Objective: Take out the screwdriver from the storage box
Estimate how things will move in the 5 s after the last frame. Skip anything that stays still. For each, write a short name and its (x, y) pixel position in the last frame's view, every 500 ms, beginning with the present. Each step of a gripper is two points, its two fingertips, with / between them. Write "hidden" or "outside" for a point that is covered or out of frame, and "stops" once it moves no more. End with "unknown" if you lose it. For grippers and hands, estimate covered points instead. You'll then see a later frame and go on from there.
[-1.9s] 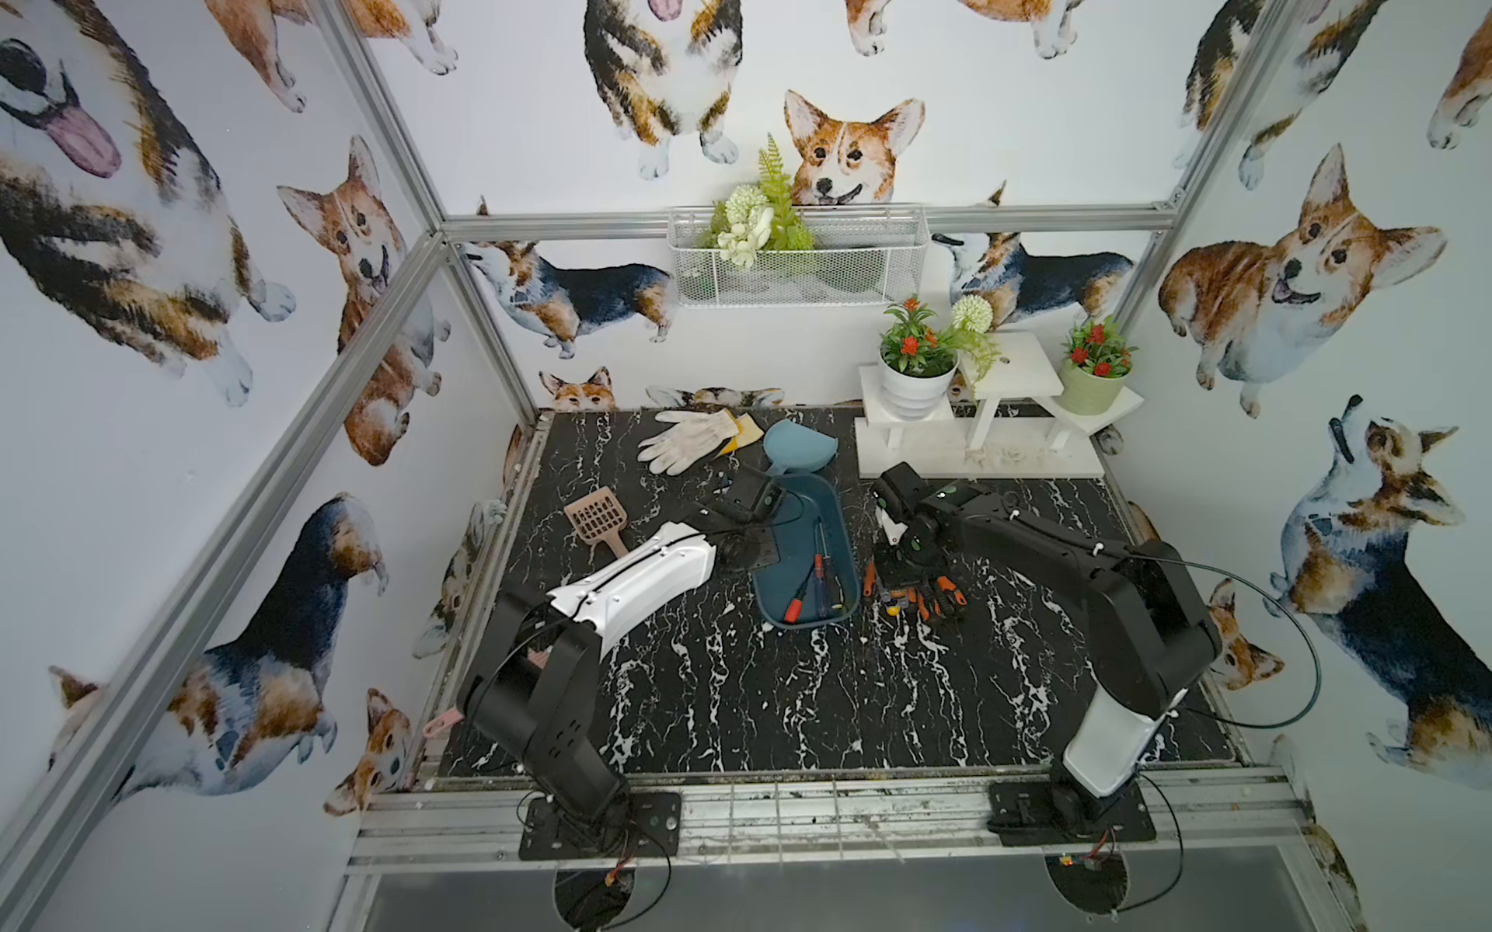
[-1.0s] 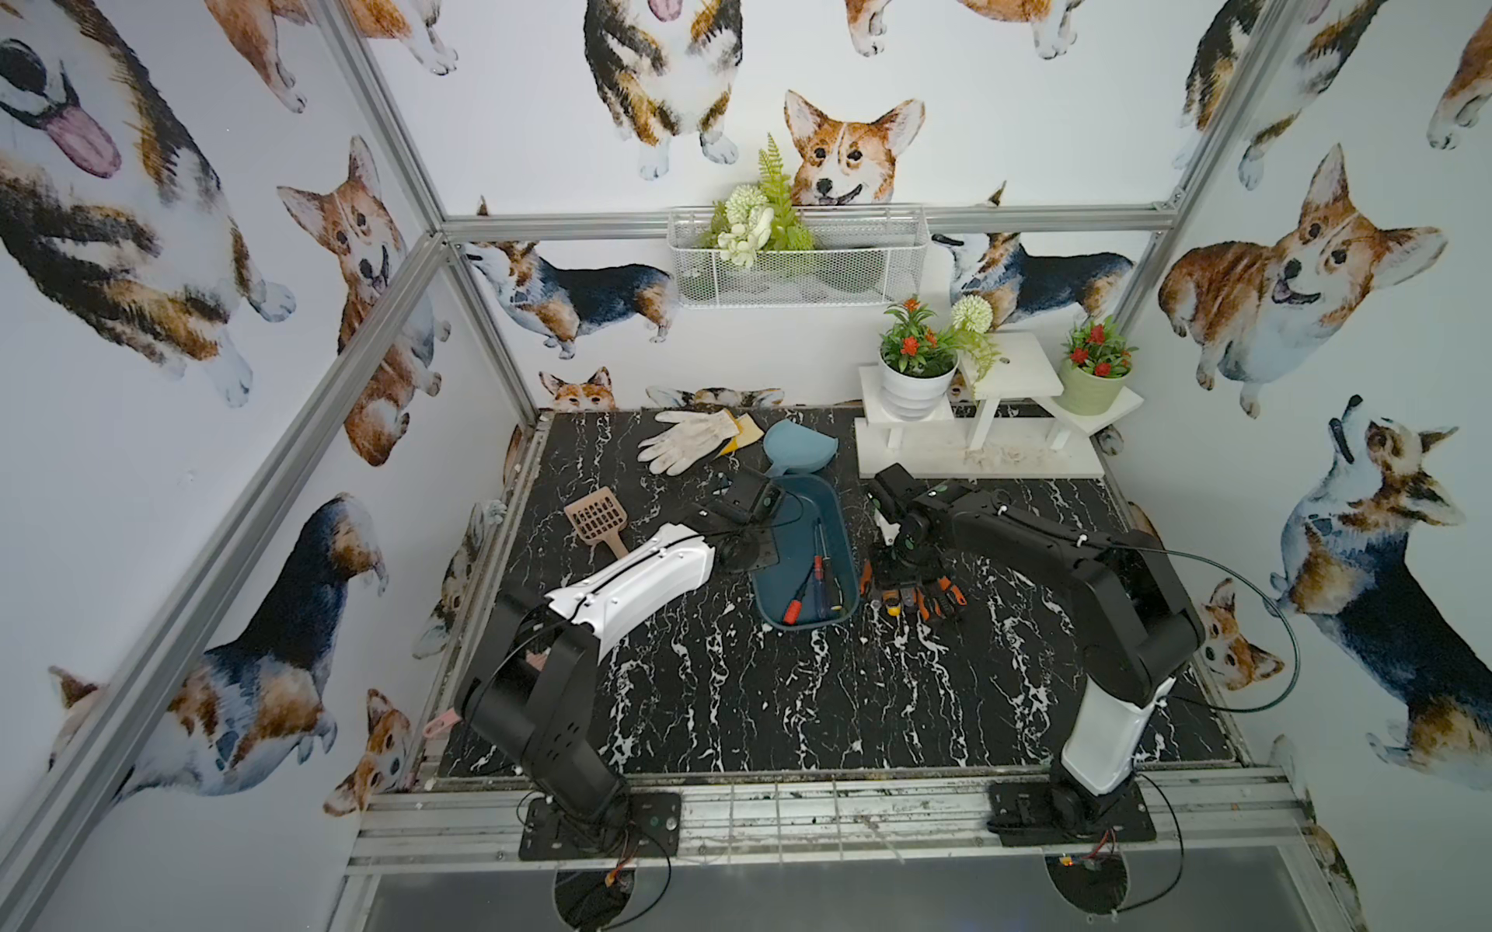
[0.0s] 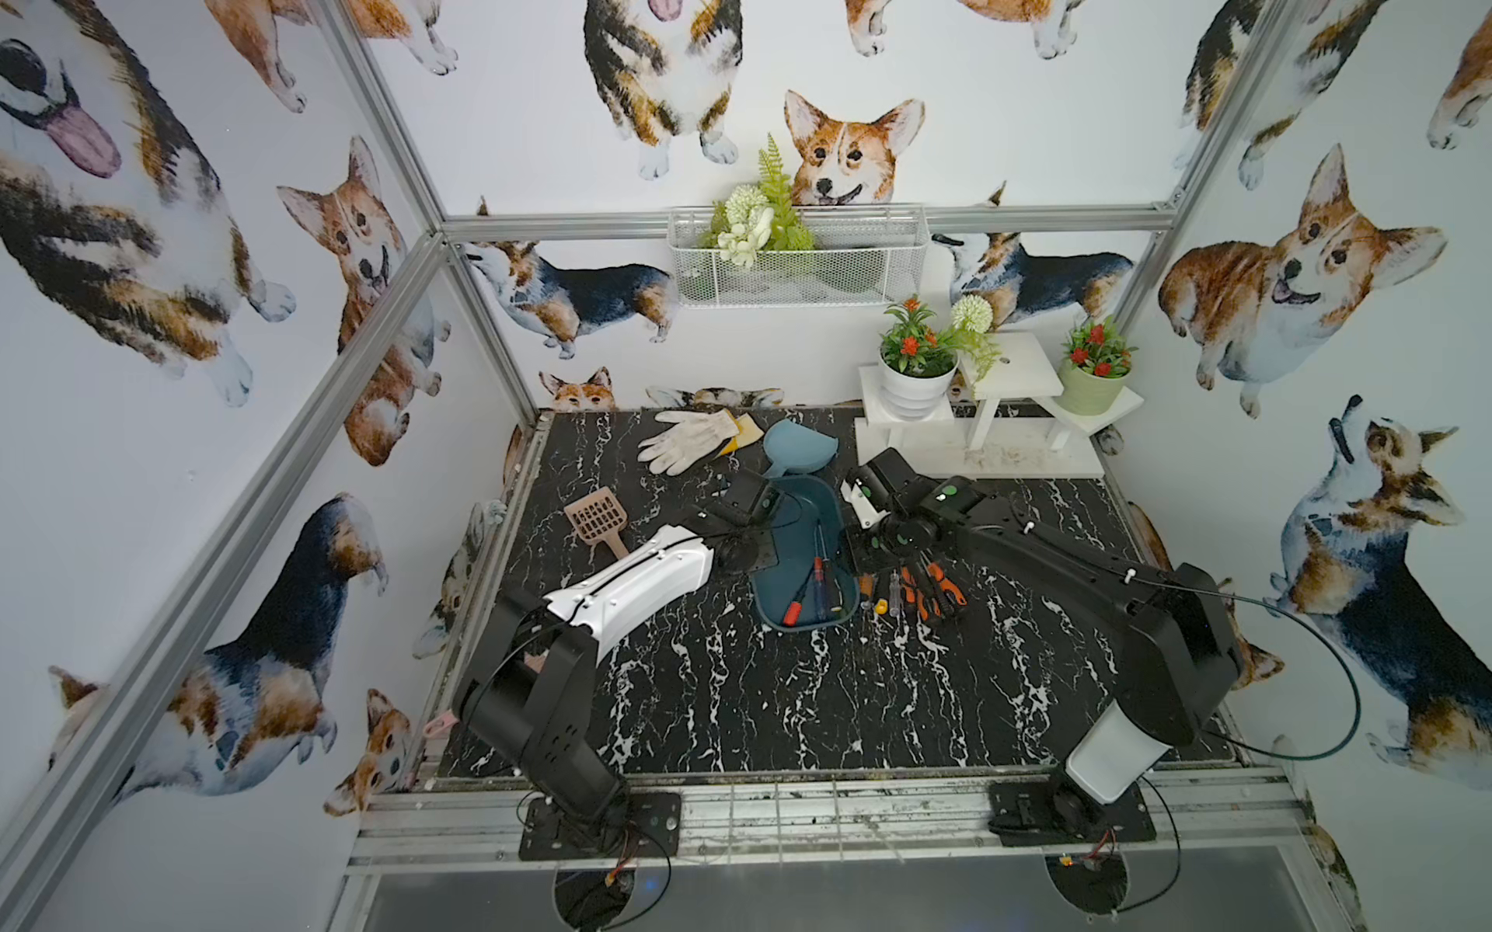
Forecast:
blue and red screwdriver: (821, 569) (821, 569) (821, 572) hidden hidden (830, 566) (839, 557) (872, 551) (918, 557) (916, 576) (911, 580)
right gripper: (856, 566)/(877, 566) (818, 587)/(839, 587) (812, 593)/(833, 593) (813, 594)/(829, 594) (817, 594)/(830, 594) (823, 585)/(835, 585) (835, 576)/(846, 576) (865, 565)/(877, 565) (911, 571)/(923, 571) (909, 587)/(921, 587) (904, 592)/(916, 592)

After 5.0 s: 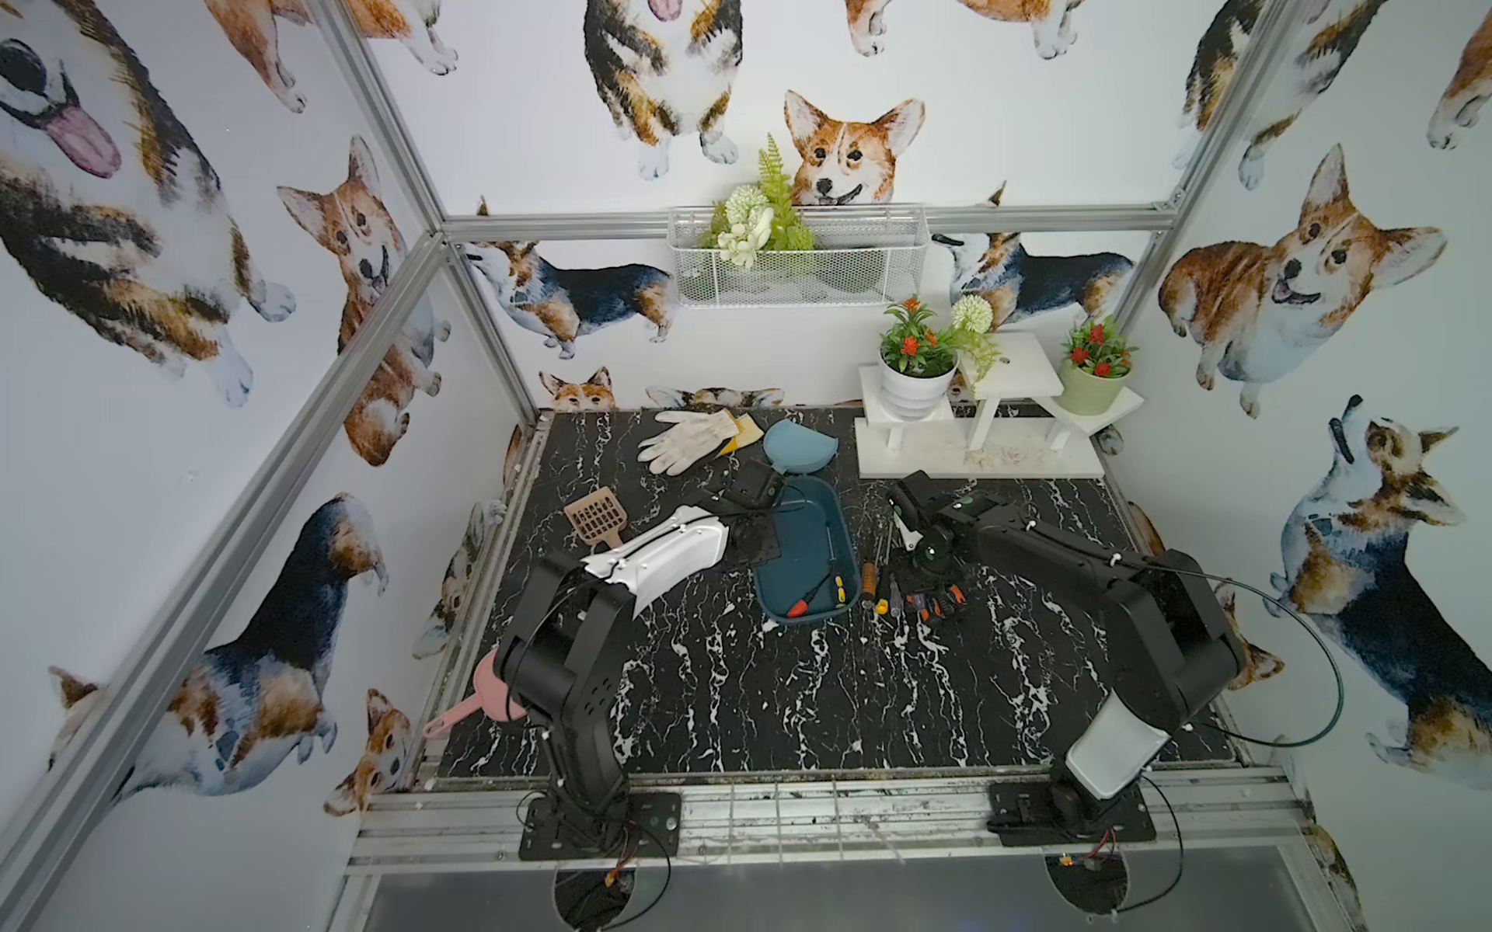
right gripper: (904, 592)/(916, 592) (898, 592)/(918, 592) (892, 569)/(913, 569) (861, 571)/(882, 571) (829, 582)/(851, 582) (811, 591)/(832, 593) (793, 601)/(814, 603) (800, 597)/(815, 598) (813, 589)/(827, 589) stops

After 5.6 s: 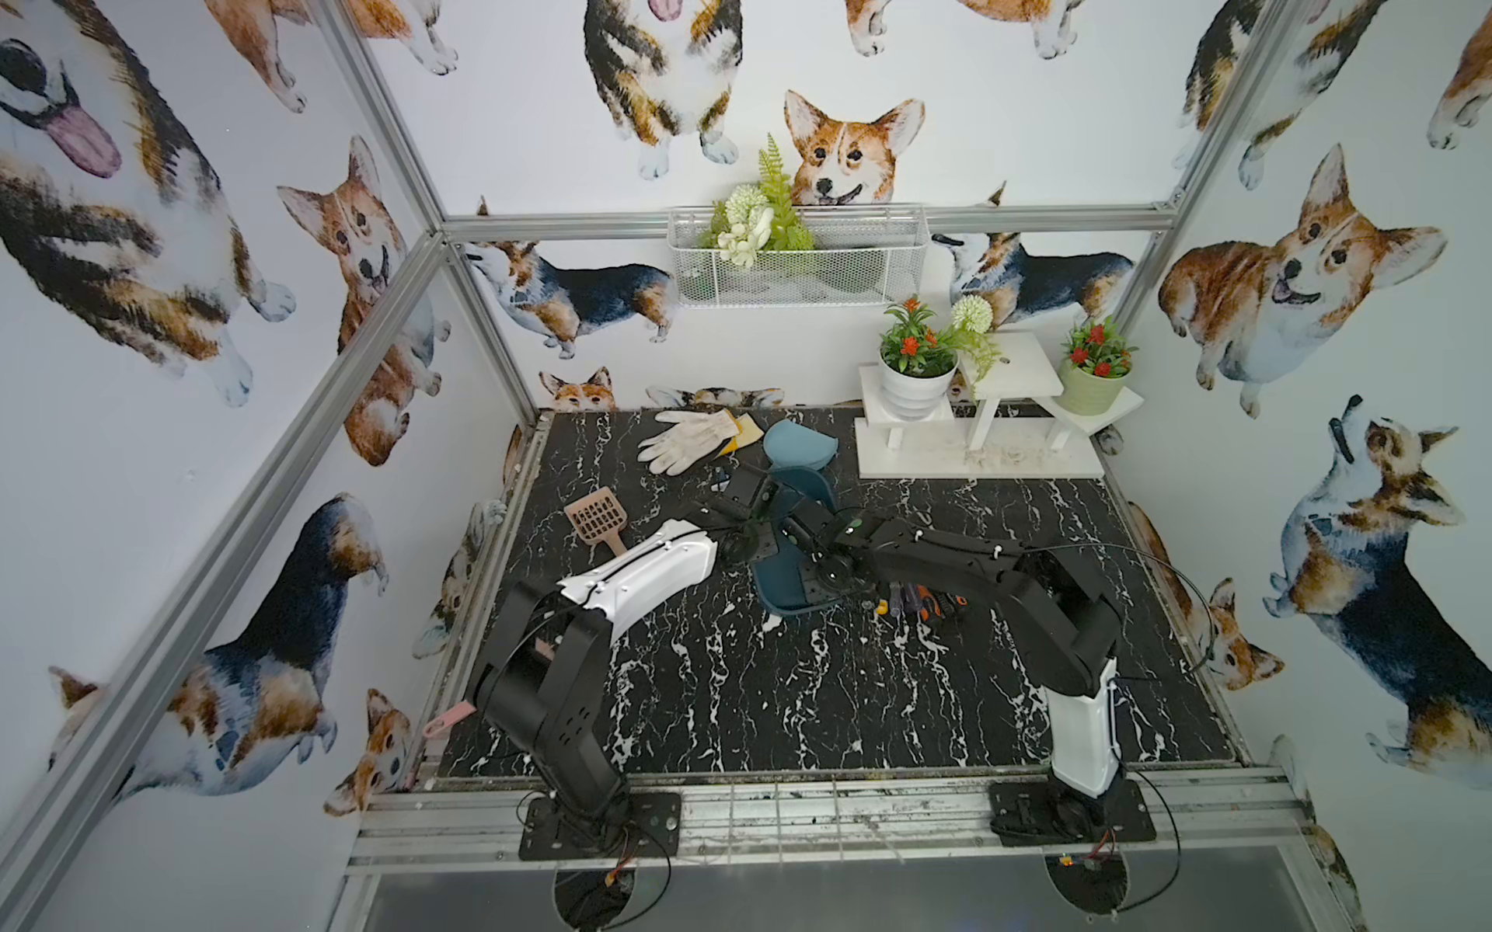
orange-handled screwdriver: hidden hidden hidden (870, 555) (888, 560) (900, 572) stops
right gripper: (809, 596)/(823, 596) (807, 601)/(821, 601) (807, 599)/(821, 599) (845, 572)/(859, 572) (878, 567)/(892, 567) (891, 579)/(904, 579) (891, 592)/(904, 592) (885, 576)/(904, 576) (852, 577)/(873, 577) (818, 585)/(839, 587) (811, 592)/(830, 592)

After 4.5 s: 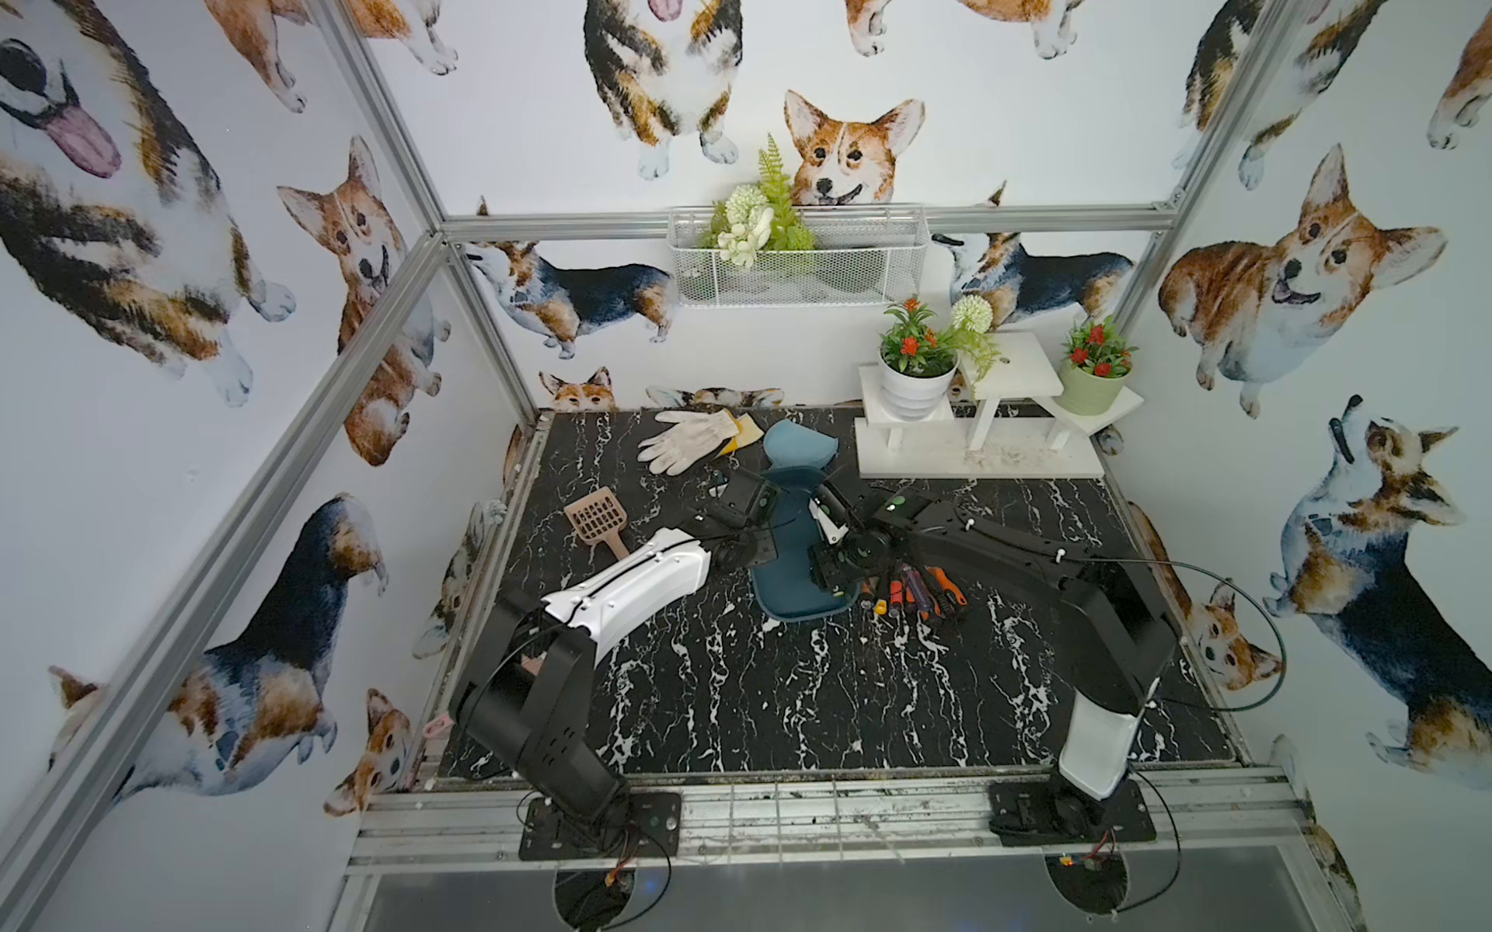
small yellow screwdriver: (828, 571) (825, 580) (823, 585) (830, 580) (842, 577) (858, 577) (875, 576) (881, 580) stops
right gripper: (818, 585)/(839, 587) (811, 592)/(830, 592) (816, 594)/(828, 594) (823, 587)/(834, 587) (835, 583)/(847, 583) (851, 581)/(863, 581) (868, 579)/(879, 579) (874, 582)/(886, 582) (874, 585)/(888, 585) (874, 582)/(893, 582) (889, 574)/(909, 574)

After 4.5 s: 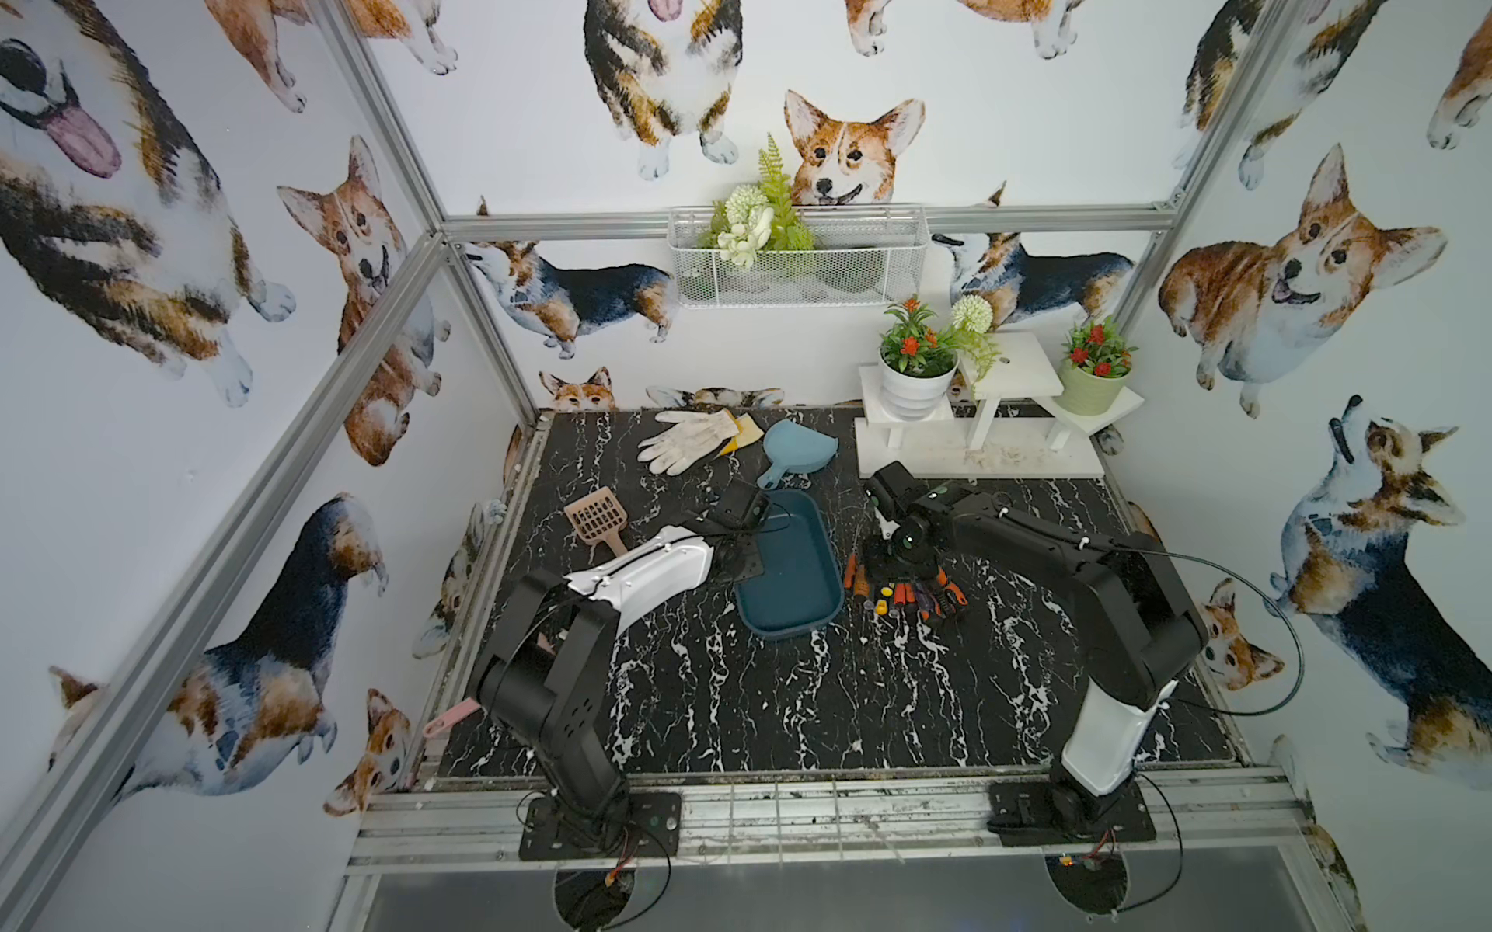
left gripper: (737, 573)/(748, 573) (738, 565)/(751, 565) (740, 557)/(753, 557) (739, 547)/(754, 547) (727, 533)/(748, 535) (716, 518)/(741, 522) (625, 513)/(657, 515) (589, 551)/(631, 551) (585, 555)/(631, 555) (587, 568)/(636, 568) (592, 565)/(643, 565)
right gripper: (874, 582)/(893, 582) (889, 574)/(909, 574) (904, 566)/(924, 566) (917, 558)/(938, 558) (921, 555)/(944, 555) (924, 551)/(949, 551) (936, 552)/(962, 552) (943, 560)/(972, 560) (953, 570)/(983, 570) (971, 580)/(1003, 580) (978, 570)/(1013, 570)

